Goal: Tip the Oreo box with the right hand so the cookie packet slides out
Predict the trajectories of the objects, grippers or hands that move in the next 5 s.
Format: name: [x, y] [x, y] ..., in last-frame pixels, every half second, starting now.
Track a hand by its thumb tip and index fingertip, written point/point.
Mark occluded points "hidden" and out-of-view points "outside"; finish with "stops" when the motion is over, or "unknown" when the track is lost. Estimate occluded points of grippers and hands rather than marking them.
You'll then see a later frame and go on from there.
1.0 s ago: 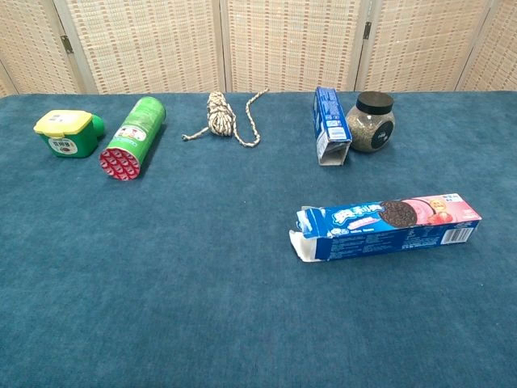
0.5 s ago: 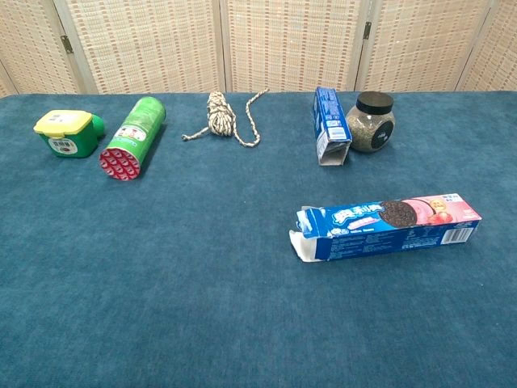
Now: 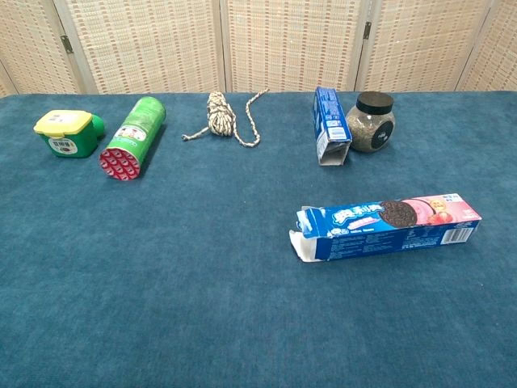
blue and pink Oreo box: [388, 228] [388, 228] [388, 228] [388, 228] [383, 226] [403, 189] [428, 157] [440, 98] [447, 67] [414, 57] [395, 169]
blue cookie packet: hidden hidden hidden hidden hidden hidden hidden [353, 187] [361, 197] stops
right robot hand: outside [515, 220]/[492, 170] [496, 228]/[457, 178] [473, 229]/[443, 190] [464, 222]/[446, 192] [485, 171]/[463, 140] [511, 124]/[481, 95] [515, 55]/[490, 29] outside outside [487, 165]/[474, 125]

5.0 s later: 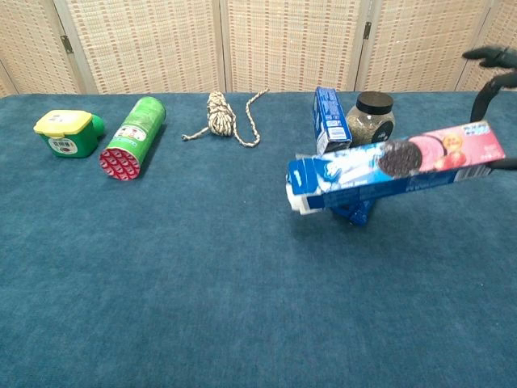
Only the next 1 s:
blue and pink Oreo box: [395, 169] [375, 229] [375, 229]
right robot hand: [487, 165]/[474, 125] [474, 226]/[431, 135] outside

